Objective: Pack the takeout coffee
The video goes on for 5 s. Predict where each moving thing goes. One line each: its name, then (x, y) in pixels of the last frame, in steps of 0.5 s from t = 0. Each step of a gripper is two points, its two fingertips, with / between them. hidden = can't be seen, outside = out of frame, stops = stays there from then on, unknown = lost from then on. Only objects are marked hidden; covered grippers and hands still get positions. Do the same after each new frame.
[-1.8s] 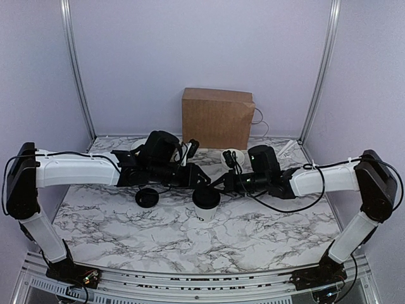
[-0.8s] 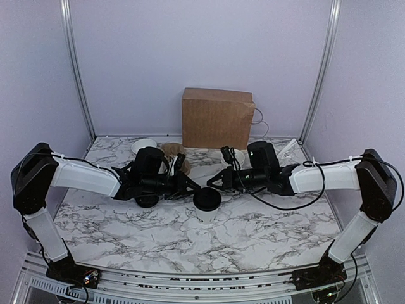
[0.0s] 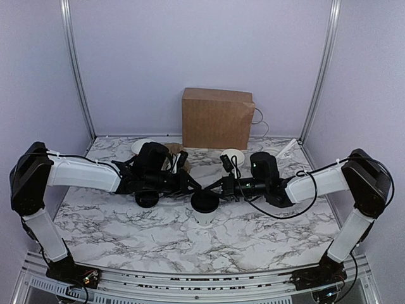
robot's left gripper: (198, 190)/(201, 189) (198, 180)/(200, 178) (202, 197)/(205, 196) (202, 196)/(205, 194) (200, 183)/(203, 182) (198, 186)/(201, 185) (201, 170)/(202, 170) (199, 195)/(199, 195) (199, 195)/(199, 195) (199, 194)/(199, 194) (201, 190)/(201, 190)
robot's right gripper: (206, 191)/(206, 191) (205, 188)/(205, 188) (205, 188)/(205, 188) (208, 176)/(208, 176) (205, 187)/(205, 187) (204, 193)/(204, 193) (204, 192)/(204, 192) (205, 183)/(205, 183) (203, 163)/(203, 163) (204, 192)/(204, 192) (204, 192)/(204, 192)

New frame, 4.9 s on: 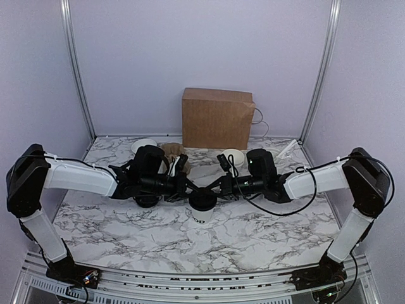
white cup with black lid: (202, 205) (202, 205) (202, 205) (202, 205) (202, 205) (202, 205) (202, 205) (204, 204) (236, 202) (281, 197) (298, 194)
robot's left gripper: (201, 193)/(201, 193) (201, 176)/(201, 176) (199, 193)/(199, 193) (192, 175)/(195, 174) (156, 154)/(175, 151) (144, 156)/(167, 154) (142, 156)/(165, 153) (142, 156)/(165, 153) (143, 156)/(166, 154) (147, 156)/(170, 154) (146, 155)/(169, 154)
robot's right gripper: (204, 192)/(204, 192) (203, 191)/(203, 191) (203, 191)/(203, 191) (200, 178)/(207, 178) (196, 192)/(216, 183) (193, 200)/(212, 189) (194, 203)/(212, 192) (196, 202)/(212, 192) (220, 201)/(237, 193) (281, 188)/(298, 189) (296, 184)/(313, 188)

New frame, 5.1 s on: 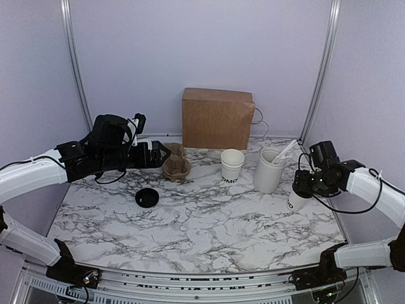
robot's left gripper: (146, 155)/(169, 153) (146, 155)/(169, 153) (146, 155)/(169, 153) (141, 154)/(164, 151) (140, 164)/(159, 157) (156, 159)/(162, 154) (160, 159)/(166, 155) (161, 163)/(166, 160) (163, 164)/(167, 162) (165, 164)/(165, 163) (165, 158)/(165, 158)
robot's right gripper: (295, 184)/(315, 188) (297, 179)/(319, 183) (302, 151)/(324, 157) (282, 126)/(301, 131) (237, 124)/(255, 126) (225, 133)/(242, 134) (231, 140)/(248, 140) (241, 144)/(257, 142) (241, 148)/(257, 146) (241, 149)/(257, 147) (238, 150)/(255, 149)

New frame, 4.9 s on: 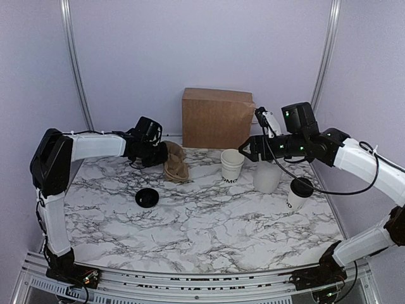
brown pulp cup carrier: (175, 160) (176, 162) (184, 164) (218, 195) (234, 220) (235, 225) stops
brown pulp cup carrier: (175, 164) (171, 168) stops
robot's left gripper: (165, 160)/(165, 160) (165, 161)/(166, 161) (170, 160)/(170, 160) (206, 192)/(207, 191) (222, 221)/(227, 219) (209, 212)/(225, 208) (177, 169)/(201, 163) (151, 162)/(175, 156) (144, 161)/(167, 155) (141, 163)/(165, 157) (139, 164)/(162, 157)
robot's right gripper: (239, 150)/(256, 148) (230, 156)/(246, 153) (231, 152)/(249, 149) (245, 143)/(264, 140) (252, 150)/(269, 147) (251, 148)/(269, 146) (256, 122)/(270, 126) (253, 101)/(264, 108) (247, 104)/(255, 112) (244, 102)/(248, 110) (241, 104)/(242, 106)

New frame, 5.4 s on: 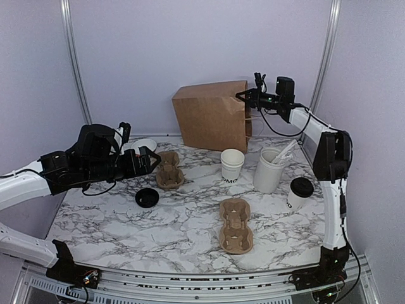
brown paper bag: (214, 116) (218, 108) (205, 104) (192, 122) (189, 161) (183, 185) (173, 190) (159, 198) (147, 215) stops
robot's left gripper: (137, 166)/(160, 159) (121, 156)/(143, 148) (97, 147)/(119, 135) (79, 133)/(100, 116) (82, 141)/(104, 126) (101, 167)/(123, 157) (89, 196)/(108, 189) (77, 199)/(97, 189) (71, 185)/(88, 174) (83, 165)/(90, 161) (106, 161)/(108, 159)
robot's right gripper: (237, 97)/(237, 97) (230, 73)/(230, 73) (220, 55)/(220, 55) (200, 74)/(200, 74) (187, 135)/(187, 135) (180, 157)/(180, 157) (150, 168)/(151, 165) (129, 187)/(135, 169) (117, 185)/(124, 164) (116, 186)/(124, 167) (112, 175)/(123, 154)

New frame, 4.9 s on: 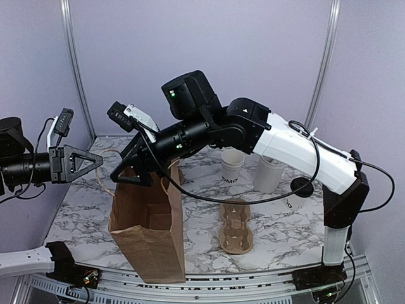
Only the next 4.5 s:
brown paper bag: (149, 217) (152, 212) (163, 205) (176, 197) (176, 190) (172, 190) stops
robot's left gripper: (101, 162)/(103, 160) (114, 151)/(114, 151) (131, 145)/(131, 145) (131, 136)/(131, 136) (131, 131)/(131, 131) (138, 134)/(138, 134) (139, 132)/(139, 132) stops
robot's right gripper: (113, 179)/(122, 159) (124, 141)/(140, 124) (157, 114)/(175, 103) (184, 105)/(204, 97) (208, 119)/(228, 110) (227, 190)/(243, 175) (231, 218)/(245, 202) (230, 233)/(241, 215) (220, 219)/(233, 204) (222, 219)/(235, 204)

